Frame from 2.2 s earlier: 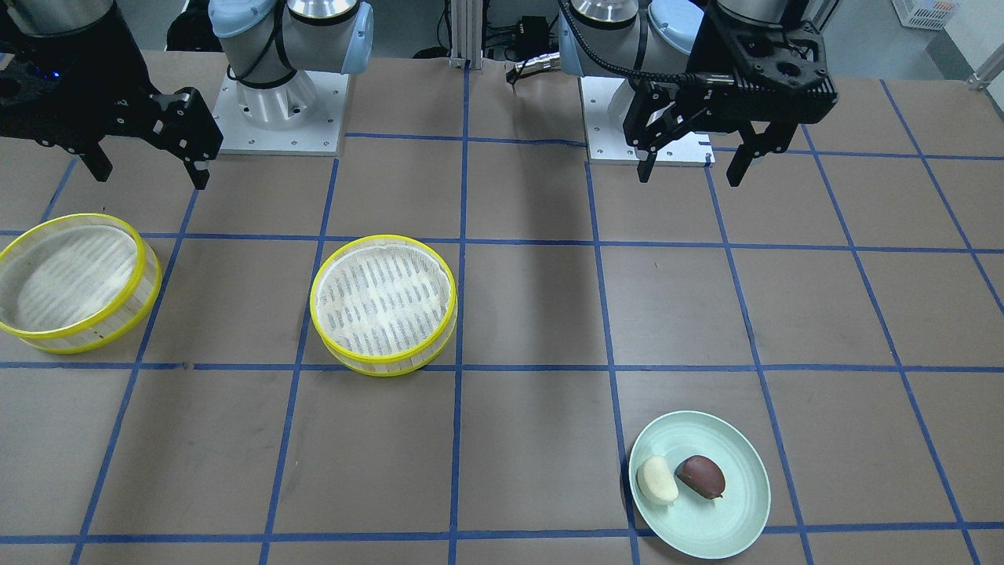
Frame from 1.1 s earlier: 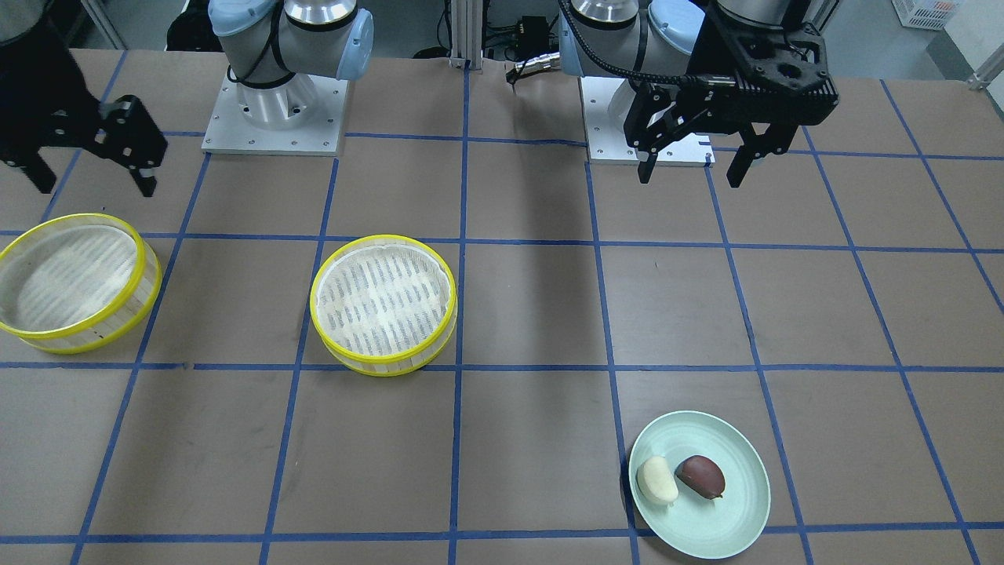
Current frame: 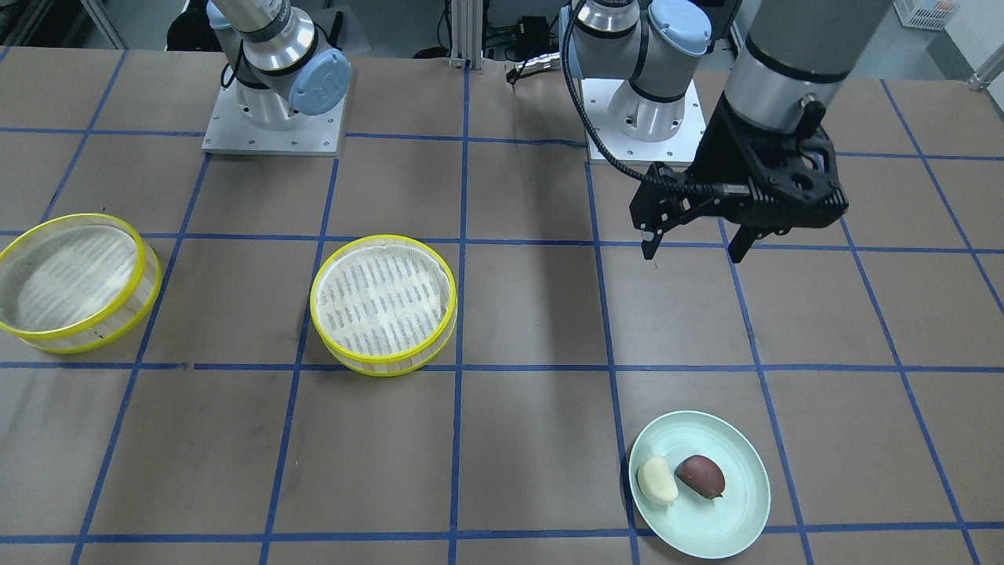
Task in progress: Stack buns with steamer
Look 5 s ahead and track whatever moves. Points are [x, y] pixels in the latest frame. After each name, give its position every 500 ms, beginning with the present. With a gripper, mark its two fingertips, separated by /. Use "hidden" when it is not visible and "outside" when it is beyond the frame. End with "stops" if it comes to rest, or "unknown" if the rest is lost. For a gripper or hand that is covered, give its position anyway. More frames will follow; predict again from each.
yellow-rimmed steamer basket: [77, 282] [77, 282] [77, 282] [68, 276] [51, 262] [33, 248] [58, 227] [88, 207] [113, 191] stops
white bun: [657, 480] [657, 480] [657, 480] [657, 480] [657, 480] [657, 480] [657, 480] [657, 480] [646, 472] [591, 429] [535, 387]
robot's left gripper: [727, 257]/[648, 255] [720, 383]/[646, 383] [708, 461]/[642, 466] [687, 483]/[628, 489] [682, 481]/[626, 489] [678, 481]/[627, 488] [674, 481]/[630, 487] [661, 483]/[640, 485] [658, 481]/[652, 482] [658, 458]/[654, 458] [570, 396]/[566, 396]
robot's right gripper: outside [11, 272]/outside [11, 278]/outside [2, 278]/outside outside outside outside outside [15, 190]/[6, 191] [24, 189]/[16, 190] [26, 189]/[18, 190]

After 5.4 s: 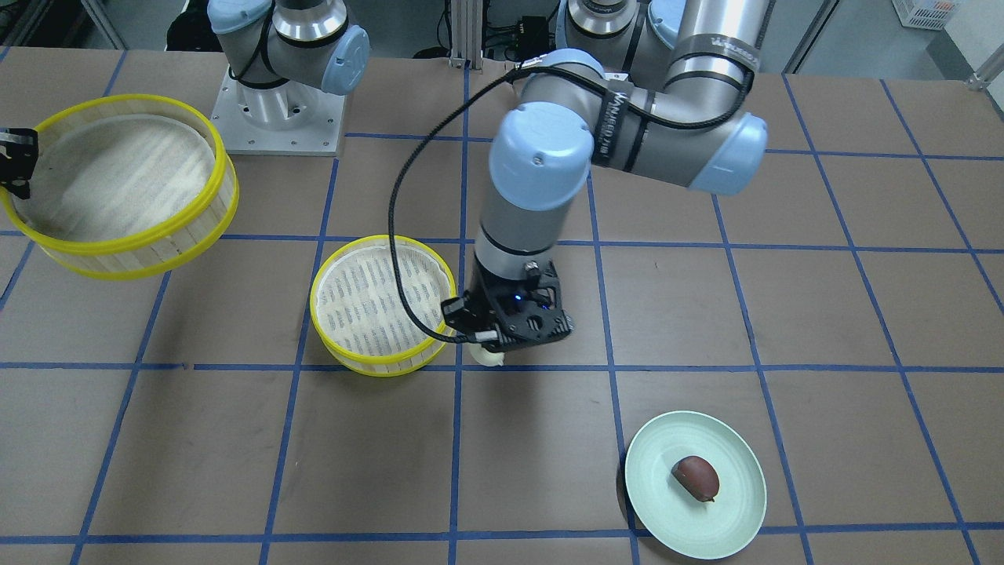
yellow-rimmed steamer basket: [121, 187] [121, 187] [121, 187] [126, 189] [150, 202] [210, 222] [300, 251] [365, 272] [372, 277] [380, 283] [381, 285]
white bun: [486, 350] hidden hidden hidden [345, 270] hidden hidden hidden hidden hidden hidden
robot's left gripper: [456, 321]/[453, 322] [394, 270]/[391, 271] [409, 260]/[369, 268] [421, 260]/[365, 270] [505, 306]/[442, 318] [657, 372]/[591, 383] [703, 416]/[641, 423] [701, 438]/[642, 442] [706, 450]/[648, 450] [719, 461]/[663, 460] [707, 469]/[672, 468]
robot's right gripper: [26, 189]/[17, 190] [26, 189]/[17, 190] [26, 189]/[17, 190] [27, 191]/[18, 192] [58, 206]/[50, 207] [200, 235]/[192, 235] [271, 265]/[264, 266] [289, 281]/[283, 282] [305, 283]/[299, 285] [305, 290]/[298, 292] [307, 294]/[301, 296]

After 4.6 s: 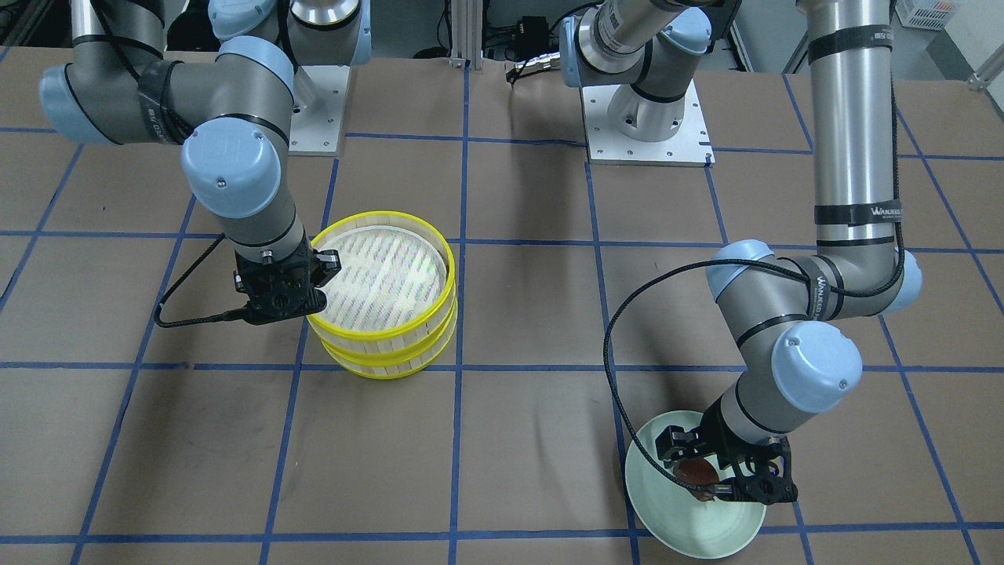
brown bun: [696, 477] [698, 476] [699, 476] [668, 426] [578, 355] [461, 282] [420, 282] [391, 283] stops
robot's left gripper: [719, 464]/[664, 463] [701, 470]/[677, 469] [697, 466]/[690, 465] [674, 418]/[667, 417] [584, 340]/[577, 340] [461, 273]/[454, 273] [401, 267]/[395, 268] [403, 266]/[373, 268] [425, 260]/[360, 256] [539, 267]/[466, 259] [677, 217]/[598, 211]
robot's right gripper: [305, 292]/[299, 293] [308, 295]/[302, 296] [310, 296]/[304, 297] [323, 290]/[283, 297] [301, 225]/[223, 235] [251, 183]/[163, 186] [206, 179]/[116, 176] [201, 184]/[112, 179] [225, 183]/[138, 180] [251, 181]/[166, 177] [258, 179]/[174, 176]

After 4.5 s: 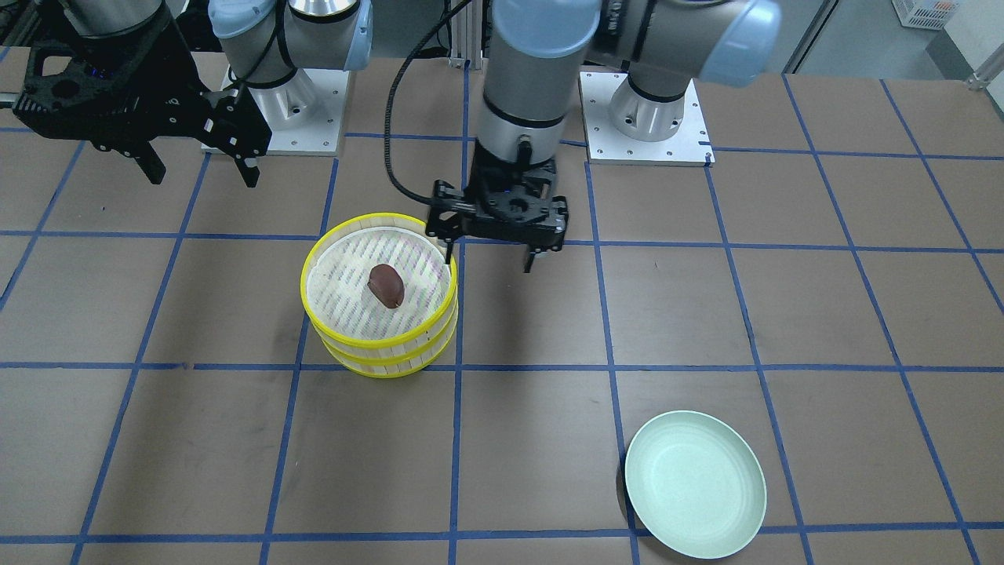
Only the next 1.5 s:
robot's left gripper: [525, 268]/[453, 260] [672, 221]/[593, 214] [717, 201]/[636, 199] [724, 197]/[645, 196]

